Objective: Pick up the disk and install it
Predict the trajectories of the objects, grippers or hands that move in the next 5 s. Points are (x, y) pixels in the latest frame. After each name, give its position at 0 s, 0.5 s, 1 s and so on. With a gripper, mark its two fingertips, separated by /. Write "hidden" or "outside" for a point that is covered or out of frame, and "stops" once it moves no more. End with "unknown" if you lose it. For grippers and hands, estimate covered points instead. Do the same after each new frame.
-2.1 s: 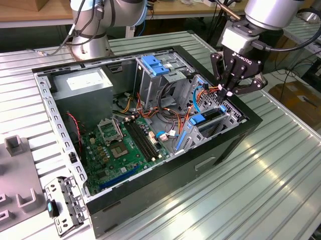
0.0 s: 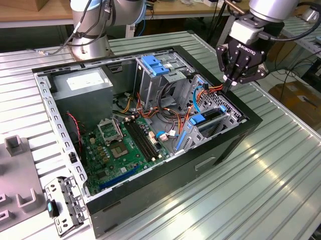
gripper: (227, 88)/(227, 89) (227, 88)/(227, 88) (229, 87)/(229, 87) (230, 85)/(230, 85) (230, 84)/(232, 85) (228, 83)/(233, 85) (227, 83)/(235, 86) (226, 83)/(234, 86) (226, 84)/(234, 86) (225, 85)/(232, 86) (223, 85)/(230, 86)

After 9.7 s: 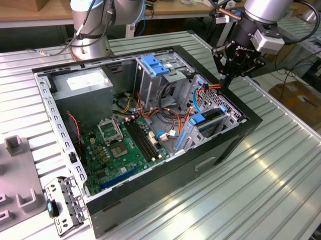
black SATA power connector with coloured wires: (223, 86) (223, 86) (222, 87) (222, 87) (222, 87) (221, 88) (220, 89) (219, 89) stops

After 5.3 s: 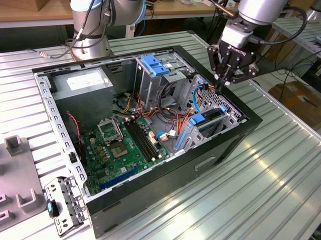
black SATA power connector with coloured wires: (217, 90) (216, 91) (215, 91) (215, 92) (213, 98) (211, 102) (212, 104) stops
gripper: (219, 87)/(221, 88) (217, 88)/(219, 89) (217, 88)/(218, 89) (217, 90)/(219, 92) (214, 100)/(216, 101) (214, 101)/(215, 103) (215, 102)/(217, 104) (216, 103)/(218, 105) stops

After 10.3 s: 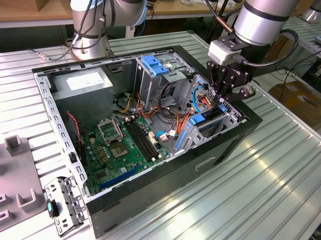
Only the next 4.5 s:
gripper: (217, 104)/(217, 104) (217, 104)/(217, 104) (215, 104)/(215, 105) (212, 106)/(212, 106) (213, 104)/(213, 104) (216, 98)/(216, 98) (217, 95)/(217, 95) (217, 93)/(217, 93) (213, 89)/(214, 89) (209, 84)/(209, 84)

